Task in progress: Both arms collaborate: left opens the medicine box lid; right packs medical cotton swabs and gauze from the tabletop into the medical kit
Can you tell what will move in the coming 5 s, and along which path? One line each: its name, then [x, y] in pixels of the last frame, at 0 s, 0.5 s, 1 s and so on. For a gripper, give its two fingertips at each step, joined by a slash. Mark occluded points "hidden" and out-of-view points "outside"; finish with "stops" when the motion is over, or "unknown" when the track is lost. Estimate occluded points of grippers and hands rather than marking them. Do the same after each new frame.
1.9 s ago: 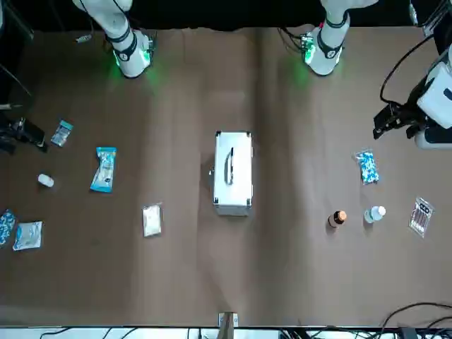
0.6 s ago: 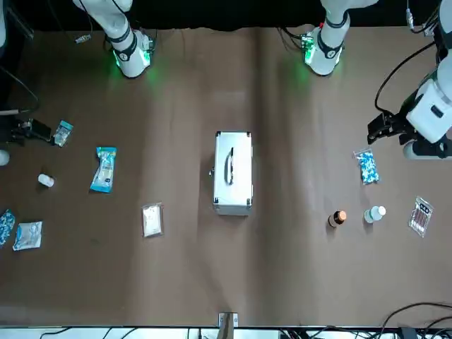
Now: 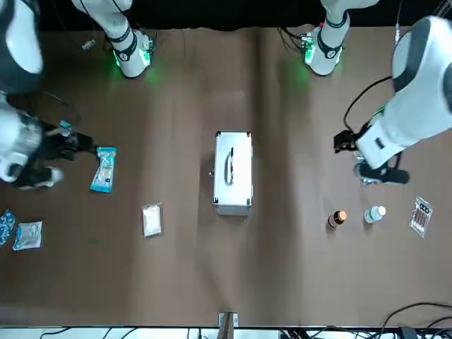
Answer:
silver medicine box lid: [233, 169] [233, 169] [233, 169] [233, 169] [233, 169] [233, 169] [233, 169] [233, 169] [234, 168] [239, 164] [243, 162]
left gripper: [97, 153]/[72, 159] [144, 166]/[123, 175] [171, 169]/[155, 187] [184, 168]/[174, 196] [199, 169]/[197, 200] [209, 167]/[210, 193] [213, 161]/[214, 185] [214, 157]/[215, 182] [214, 157]/[215, 178] [214, 162]/[215, 177] [214, 164]/[215, 176]
right gripper: [335, 153]/[363, 155] [300, 152]/[324, 155] [258, 151]/[279, 155] [229, 156]/[248, 159] [223, 160]/[241, 162] [223, 163]/[239, 164] [227, 164]/[234, 165] [229, 164]/[233, 165] [231, 163]/[235, 164] [244, 161]/[248, 162] [253, 161]/[257, 161]

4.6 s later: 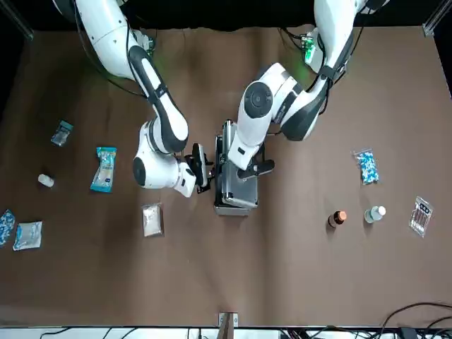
silver medicine box lid: [240, 163] [244, 162] [248, 161] [253, 160] [261, 160] stops
left gripper: [214, 163]/[215, 177] [214, 164]/[215, 176] [214, 165]/[215, 176] [215, 166]/[215, 176] [215, 166]/[215, 176] [214, 165]/[215, 175] [208, 166]/[209, 178] [187, 175]/[187, 192] [166, 183]/[165, 207] [147, 187]/[139, 220] [125, 180]/[108, 211]
right gripper: [246, 160]/[251, 161] [255, 161]/[259, 162] [263, 161]/[267, 162] [271, 163]/[277, 164] [280, 170]/[293, 171] [303, 166]/[324, 167] [333, 157]/[360, 158] [357, 157]/[387, 154] [379, 156]/[411, 150] [385, 154]/[418, 150] [384, 160]/[417, 157]

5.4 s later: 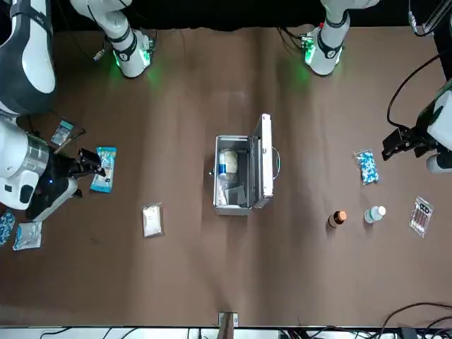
left gripper: [105, 174]/[81, 196] [96, 176]/[70, 183] [88, 160]/[60, 162] [84, 156]/[55, 158] [85, 154]/[58, 154] [89, 154]/[66, 154] [92, 156]/[73, 157] [96, 159]/[78, 160] [101, 162]/[84, 162] [105, 166]/[90, 166] [109, 171]/[95, 170]

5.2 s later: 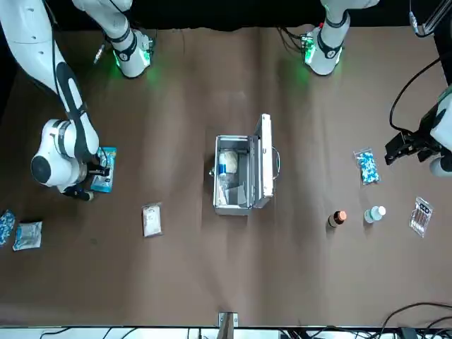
long blue cotton swab packet: [104, 169] [104, 169] [112, 172] [125, 176] [137, 180] [156, 188] [182, 195] [208, 188] [227, 182] [231, 184] [231, 184]
left gripper: [109, 173]/[96, 172] [107, 173]/[99, 172] [115, 174]/[109, 174] [128, 177]/[123, 177] [141, 180]/[136, 180] [160, 185]/[155, 186] [185, 191]/[180, 192] [212, 183]/[207, 184] [234, 171]/[226, 172] [230, 177]/[217, 178] [210, 191]/[195, 193]

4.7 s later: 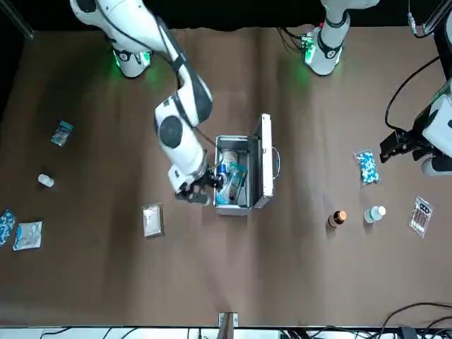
white gauze packet: [152, 220] [152, 220] [152, 220] [152, 220] [152, 221] [158, 219] [183, 202] [215, 176] [229, 185] [232, 190] [232, 191]
left gripper: [222, 185]/[208, 186] [199, 196]/[184, 198] [177, 208]/[160, 209] [162, 216]/[145, 217] [159, 217]/[149, 218] [165, 215]/[158, 217] [191, 197]/[185, 199] [223, 172]/[217, 174] [235, 168]/[223, 169] [224, 181]/[207, 180] [168, 182]/[146, 182]

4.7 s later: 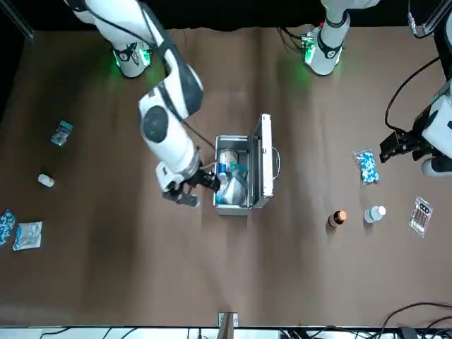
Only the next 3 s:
left gripper: [218, 187]/[199, 186] [143, 179]/[120, 180] [73, 169]/[47, 172] [53, 147]/[24, 148] [53, 132]/[24, 133] [61, 132]/[31, 133] [55, 138]/[25, 138]

